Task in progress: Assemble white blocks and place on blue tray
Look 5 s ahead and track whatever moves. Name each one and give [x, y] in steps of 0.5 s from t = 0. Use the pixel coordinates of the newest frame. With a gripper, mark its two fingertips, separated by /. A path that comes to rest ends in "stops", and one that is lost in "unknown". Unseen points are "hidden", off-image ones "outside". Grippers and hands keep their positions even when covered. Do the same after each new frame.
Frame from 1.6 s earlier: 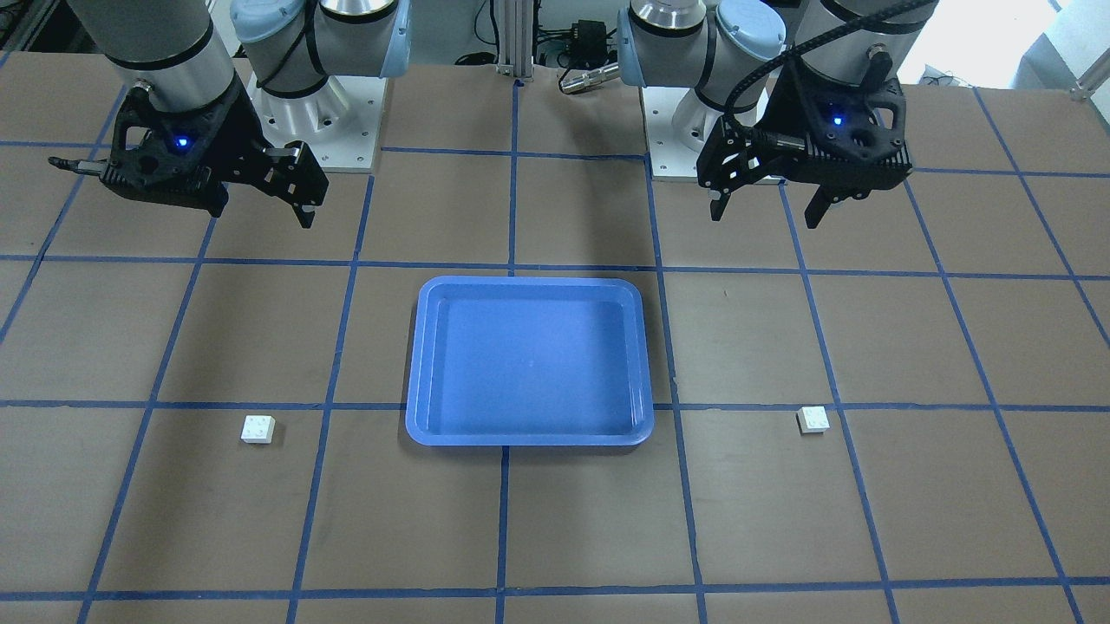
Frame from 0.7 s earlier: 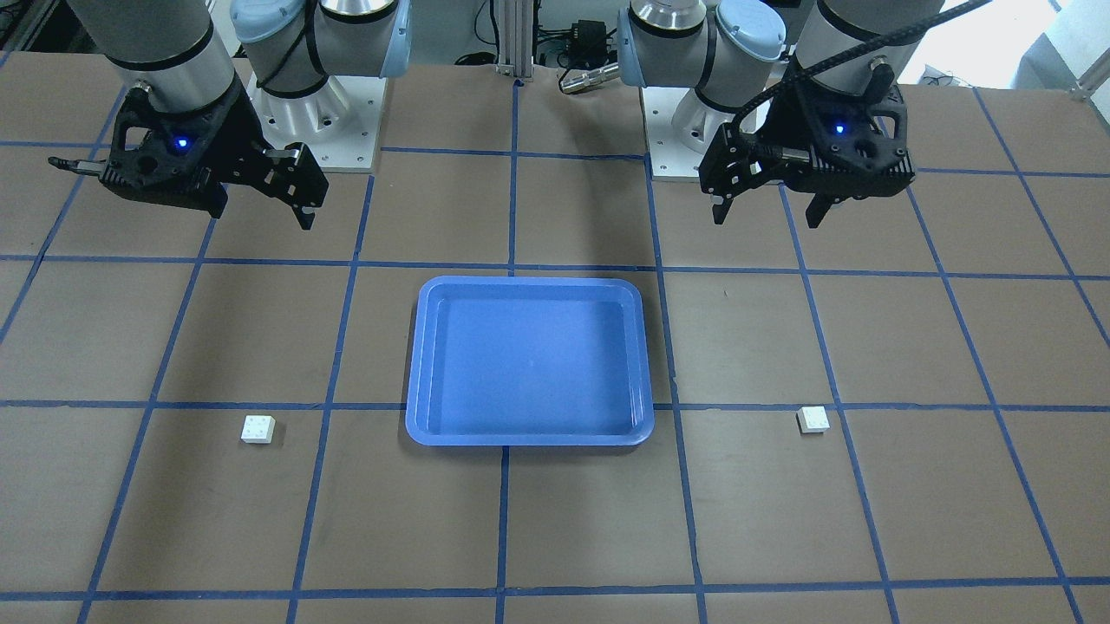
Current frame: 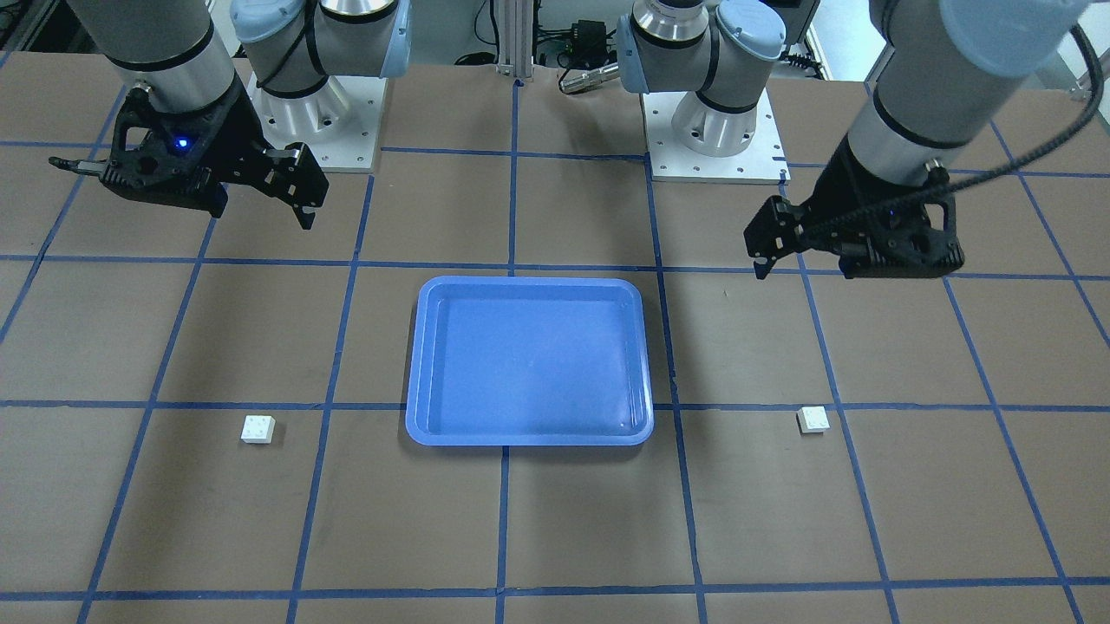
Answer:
small white block: [813, 419] [813, 419] [813, 419] [813, 419] [813, 419] [813, 419] [813, 419] [810, 418] [791, 407] [771, 396] hidden
robot's left gripper: [832, 270]/[754, 268] [883, 376]/[810, 375] [880, 427]/[814, 424] [861, 428]/[799, 423] [849, 427]/[790, 423] [837, 427]/[781, 424] [830, 430]/[786, 429] [823, 436]/[786, 436] [814, 437]/[792, 437] [774, 412]/[751, 410] [663, 373]/[640, 371]
robot's right gripper: [308, 223]/[226, 212] [308, 223]/[227, 212] [308, 222]/[226, 212] [306, 224]/[224, 214] [272, 235]/[188, 238] [237, 252]/[152, 278] [207, 267]/[133, 318] [174, 290]/[121, 353] [165, 327]/[128, 394] [175, 375]/[147, 442] [208, 397]/[188, 464]

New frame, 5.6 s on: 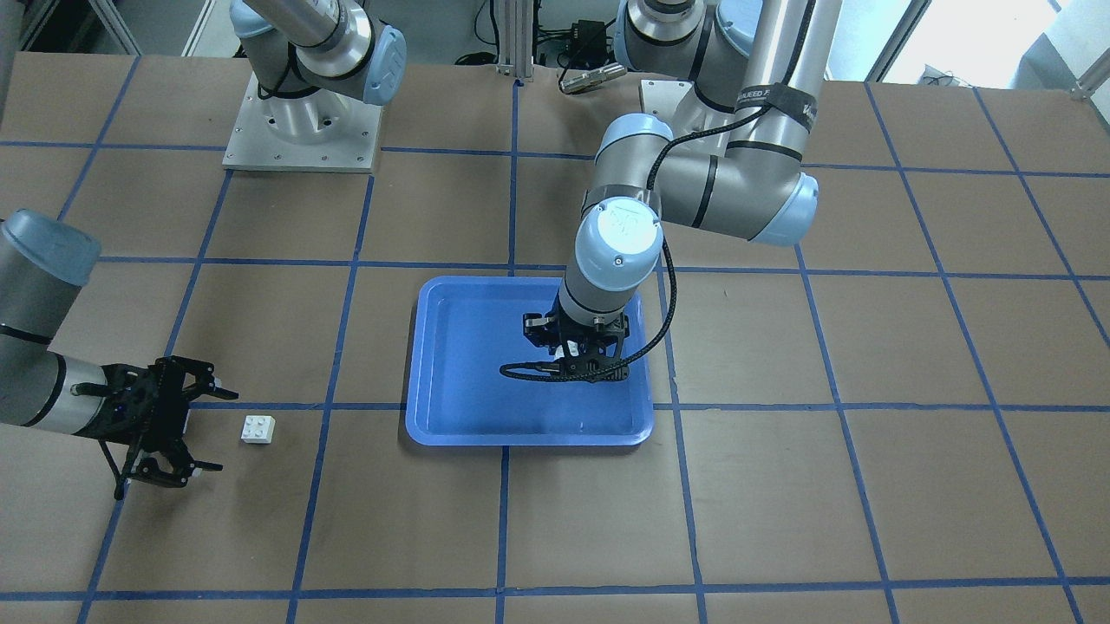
small white block: [258, 430] [258, 430] [258, 430] [258, 430] [258, 430] [258, 430] [253, 425] [263, 416] [295, 400] [361, 386] [427, 373]
robot's left gripper: [573, 359]/[549, 358] [552, 364]/[529, 365] [548, 369]/[525, 369] [557, 367]/[514, 367] [565, 370]/[515, 369] [605, 381]/[547, 381] [610, 385]/[553, 384] [606, 384]/[557, 384] [585, 380]/[567, 381] [569, 377]/[560, 377] [561, 372]/[552, 373]
robot's right gripper: [235, 399]/[220, 464] [261, 386]/[249, 449] [263, 391]/[252, 451] [262, 399]/[252, 452] [263, 404]/[255, 446] [262, 406]/[255, 444] [260, 413]/[255, 437] [255, 407]/[250, 432] [305, 386]/[301, 412] [398, 370]/[398, 394] [451, 364]/[450, 386]

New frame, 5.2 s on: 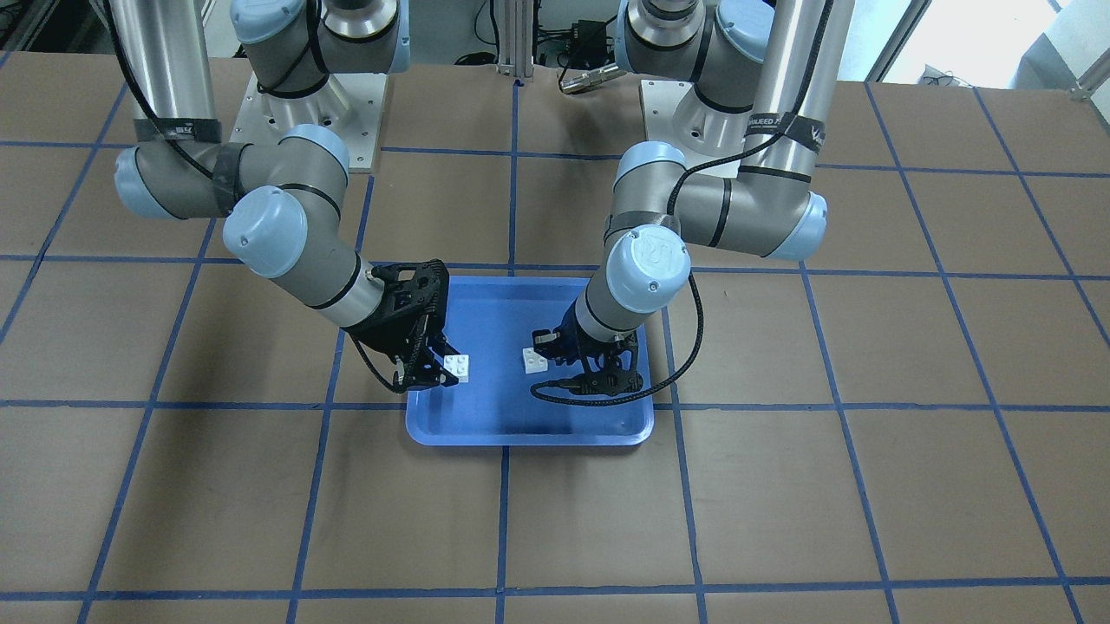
small white block: [454, 367] [468, 362] [481, 356] [489, 360] [493, 365] [498, 363] [503, 362] stops
robot's right gripper: [456, 359]/[454, 381] [479, 350]/[476, 372] [486, 344]/[483, 365] [489, 347]/[486, 368] [491, 357]/[489, 378] [497, 355]/[495, 375] [504, 353]/[502, 373] [508, 350]/[507, 370] [512, 339]/[510, 373] [511, 337]/[509, 375] [499, 332]/[480, 385]

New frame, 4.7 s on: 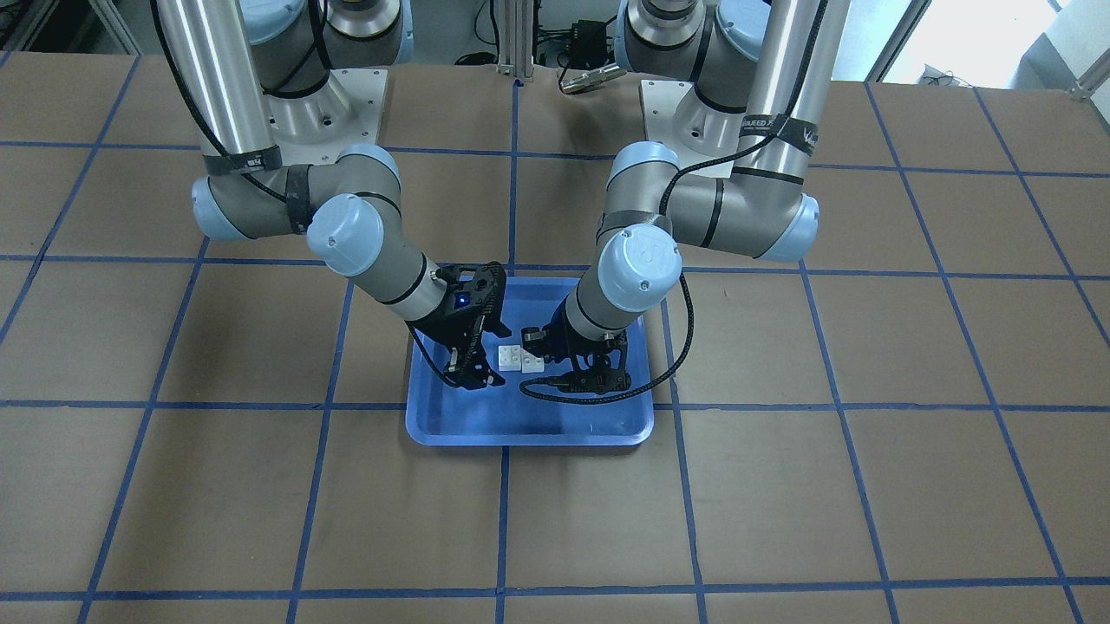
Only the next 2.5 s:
robot's left gripper: [549, 369]/[541, 369] [549, 369]/[540, 368] [551, 370]/[541, 369] [598, 368]/[584, 367] [717, 341]/[693, 339] [783, 292]/[723, 288]
robot's right gripper: [508, 338]/[502, 379] [489, 331]/[465, 384] [424, 307]/[380, 362] [339, 275]/[265, 309] [300, 251]/[218, 251] [297, 220]/[219, 208]

